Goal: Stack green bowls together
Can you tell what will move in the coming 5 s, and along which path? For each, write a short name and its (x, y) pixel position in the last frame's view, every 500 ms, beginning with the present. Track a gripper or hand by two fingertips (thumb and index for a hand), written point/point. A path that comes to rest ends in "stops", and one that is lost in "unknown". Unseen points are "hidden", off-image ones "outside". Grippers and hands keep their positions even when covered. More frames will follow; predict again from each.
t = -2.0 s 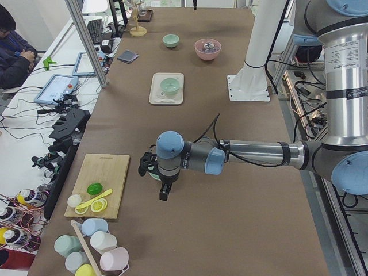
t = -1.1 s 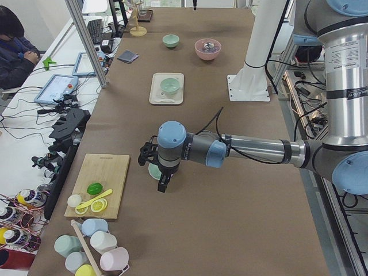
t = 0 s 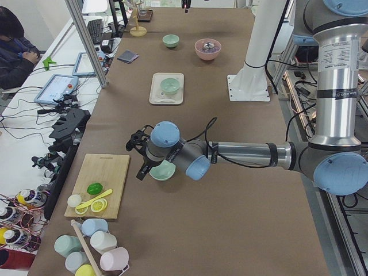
green bowl: (162, 170) (162, 170) (162, 170) (162, 170) (162, 170) (165, 154) (167, 132) (168, 109) (170, 86) (169, 84) (167, 83)
hand on the left: (33, 53)/(37, 56) (33, 53)/(37, 56) (32, 54)/(36, 57) (30, 55)/(35, 58) (29, 56)/(33, 59) (28, 56)/(33, 59) (28, 56)/(33, 59) (28, 56)/(33, 59) (28, 56)/(33, 59) (25, 56)/(30, 58) (24, 55)/(28, 57)
hand on the right: (36, 57)/(36, 62) (36, 57)/(36, 62) (35, 58)/(34, 63) (34, 60)/(32, 65) (32, 61)/(30, 67) (32, 61)/(30, 67) (32, 62)/(30, 67) (32, 62)/(30, 67) (32, 62)/(30, 67) (30, 61)/(28, 67) (28, 60)/(27, 66)
robot's left gripper: (141, 175)/(153, 159) (147, 183)/(156, 167) (148, 186)/(156, 171) (152, 186)/(159, 175) (155, 180)/(156, 179) (158, 165)/(158, 164) (164, 135)/(165, 134) (171, 105)/(171, 105) (174, 90)/(174, 89) (171, 88)/(171, 87) (166, 90)/(166, 89)
robot's right gripper: (186, 14)/(183, 9) (186, 23)/(185, 18) (187, 26)/(186, 21) stops

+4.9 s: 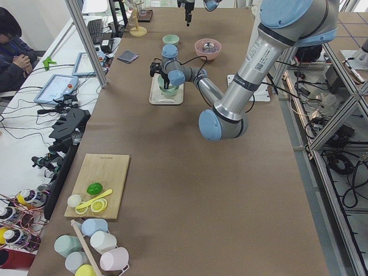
robot's left gripper: (166, 89)/(167, 89) (165, 92)/(165, 91) (166, 92)/(166, 91) (167, 92)/(167, 91) (167, 93)/(167, 92) (167, 93)/(167, 92) (167, 93)/(167, 92) (167, 93)/(167, 92) (167, 94)/(168, 91) (167, 93)/(169, 85) (167, 97)/(170, 86)

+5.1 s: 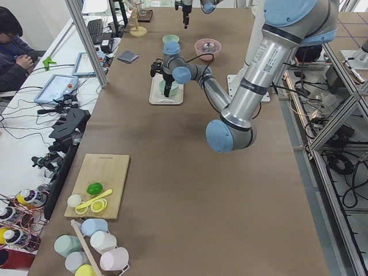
green bowl: (171, 41) (171, 41) (171, 41) (171, 41) (171, 41) (170, 40) (169, 47) (167, 54) (166, 63) (166, 73) (167, 77)
robot's left gripper: (165, 101)/(169, 90) (157, 130)/(165, 118) (157, 139)/(165, 126) (157, 139)/(165, 126) (157, 139)/(165, 126) (157, 140)/(165, 127) (158, 142)/(165, 128) (155, 161)/(161, 145) (149, 187)/(157, 168) (148, 191)/(156, 172) (148, 191)/(156, 172)
robot's right gripper: (183, 31)/(182, 26) (174, 36)/(173, 30) (170, 37)/(170, 32) (171, 38)/(171, 35) (172, 39)/(172, 37) (171, 37)/(171, 37) (166, 39)/(166, 39) (166, 49)/(167, 49) (171, 61)/(171, 60) (170, 72)/(170, 71) (171, 76)/(171, 76)

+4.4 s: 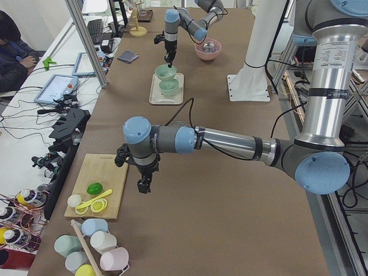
green bowl: (166, 72) (167, 76) (168, 81) (169, 84) stops
robot's left gripper: (148, 191)/(156, 172) (148, 191)/(156, 172) (148, 191)/(156, 172) (148, 191)/(156, 172) (148, 191)/(156, 172) (148, 191)/(156, 172) (151, 193)/(157, 173) (156, 197)/(161, 177) (159, 199)/(163, 179) stops
robot's right gripper: (170, 71)/(170, 70) (171, 76)/(171, 75) (172, 79)/(172, 78) (172, 79)/(173, 79) (172, 80)/(172, 79) (171, 81)/(172, 79) (166, 77)/(170, 71) (164, 56)/(166, 49) (169, 33)/(169, 26) (178, 15)/(176, 8) (189, 2)/outside

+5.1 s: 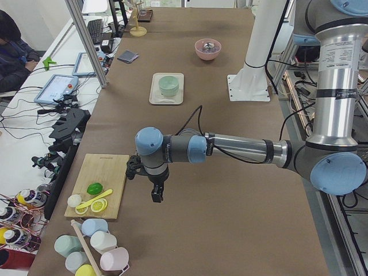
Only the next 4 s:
robot's left gripper: (160, 199)/(165, 179) (160, 200)/(164, 180) (161, 201)/(165, 181) (162, 202)/(166, 181) (165, 203)/(168, 183) stops
robot's right gripper: (192, 1)/outside (194, 2)/outside (194, 3)/outside (194, 4)/outside (195, 5)/outside (195, 6)/(194, 1) stops

